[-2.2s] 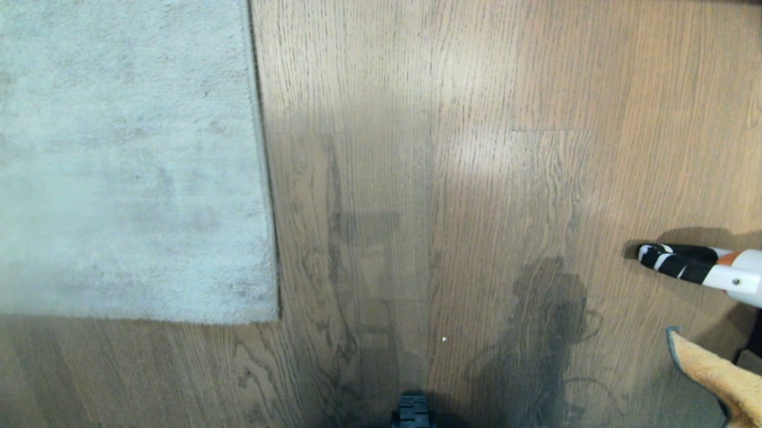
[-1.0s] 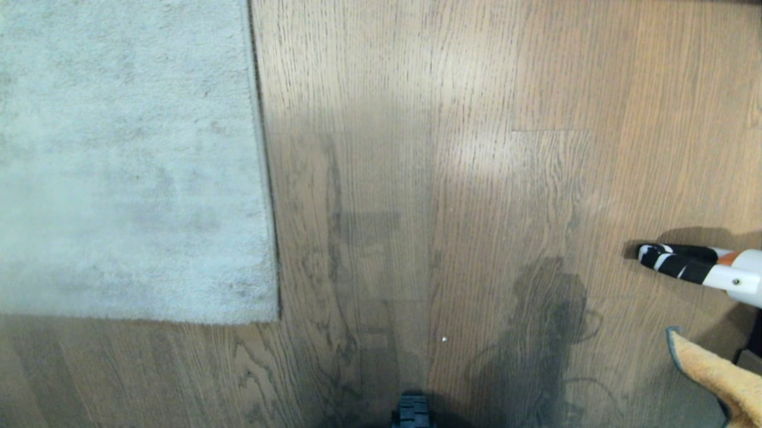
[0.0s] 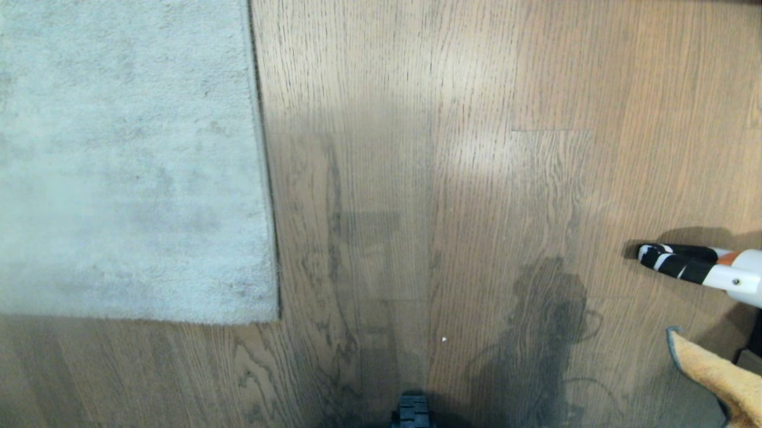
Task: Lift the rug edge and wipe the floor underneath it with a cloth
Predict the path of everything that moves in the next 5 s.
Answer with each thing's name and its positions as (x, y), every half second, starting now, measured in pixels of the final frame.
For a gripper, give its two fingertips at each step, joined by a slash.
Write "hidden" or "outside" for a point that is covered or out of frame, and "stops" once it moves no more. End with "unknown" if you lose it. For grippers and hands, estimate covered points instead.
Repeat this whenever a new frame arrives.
left gripper: outside outside outside outside outside outside outside (200, 359)/(149, 354) (225, 341)/(177, 334) (253, 319)/(205, 309) (270, 303)/(223, 291)

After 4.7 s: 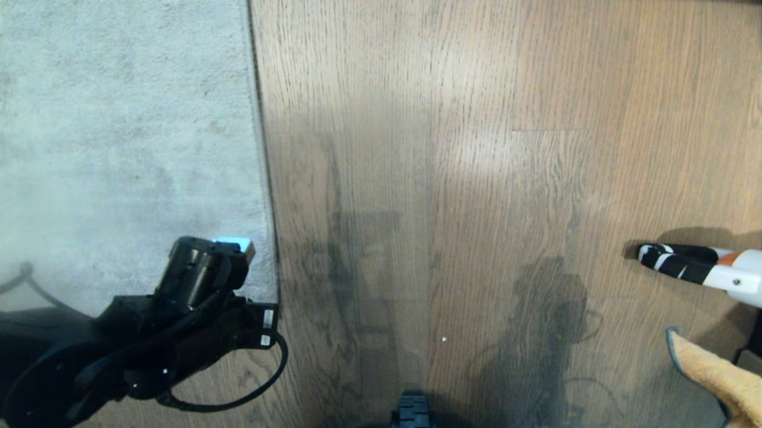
left gripper: (264, 309)/(217, 297) (275, 298)/(228, 286) (277, 289)/(229, 278) (278, 285)/(230, 273) (278, 284)/(230, 271) (276, 282)/(229, 270) (275, 278)/(230, 268) stops

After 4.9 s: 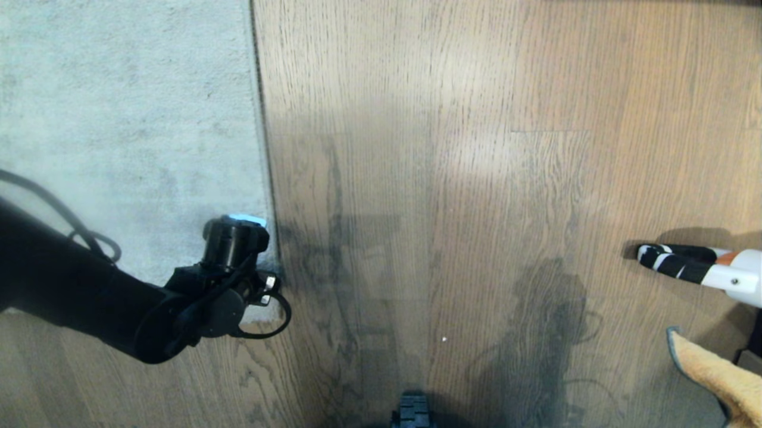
left gripper: (281, 281)/(236, 269) (278, 279)/(236, 269) (272, 276)/(244, 269) (266, 272)/(253, 269) (263, 271)/(256, 269) (248, 265)/(241, 263) (231, 252)/(224, 250) (214, 233)/(207, 231) (205, 227)/(198, 225) (200, 228)/(193, 225) (195, 228)/(188, 226)

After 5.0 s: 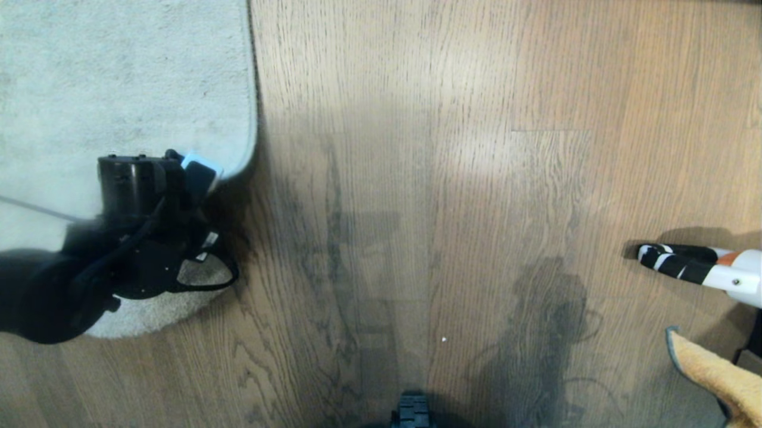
left gripper: (195, 228)/(188, 226) (189, 230)/(181, 228) (186, 230)/(178, 228) (188, 225)/(181, 223) (190, 220)/(183, 218) (192, 209)/(185, 207) (191, 213)/(184, 210) (190, 241)/(183, 239) (191, 264)/(184, 262) (190, 285)/(183, 283) (183, 301)/(176, 299)

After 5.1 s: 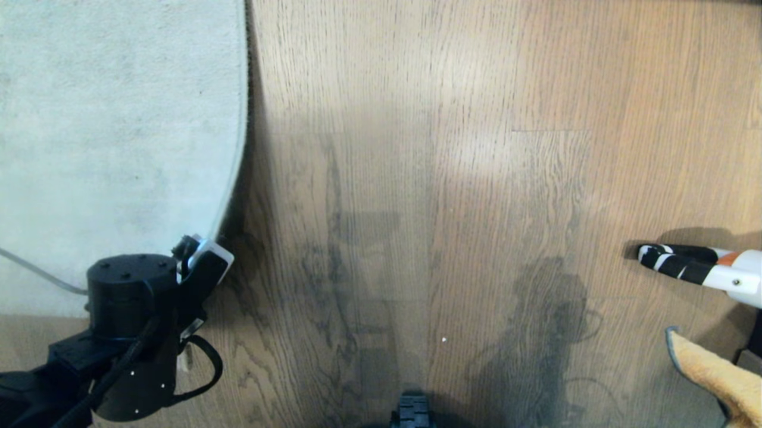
light grey rug: (116, 155) (116, 155) (113, 152) (109, 150) (106, 148) (102, 146) (98, 145) (98, 145) (98, 146) (101, 151) (116, 164)
left gripper: (182, 303)/(175, 301) (182, 307)/(175, 304) (174, 308)/(167, 306) (166, 309)/(158, 307) (149, 312)/(142, 309) (138, 316)/(130, 314) (129, 320)/(121, 318) (127, 321)/(119, 319) (129, 321)/(122, 319) stops

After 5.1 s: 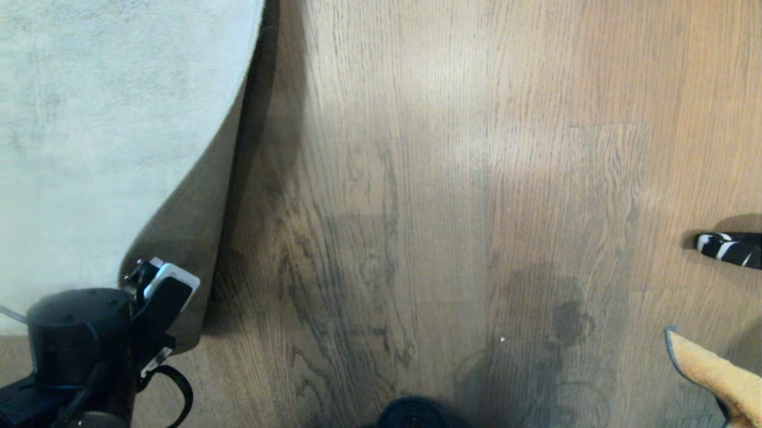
light grey rug: (118, 165) (119, 168) (120, 168) (123, 167) (130, 164) (134, 164) (135, 166) (131, 166) (126, 165) stops
left gripper: (133, 322)/(126, 320) (132, 322)/(125, 320) (131, 322)/(124, 320) (129, 322)/(122, 320) (126, 323)/(119, 321) (124, 324)/(116, 322) (122, 326)/(115, 323) (85, 320)/(78, 317) (49, 311)/(41, 309) (29, 301)/(22, 299) (24, 284)/(17, 282)

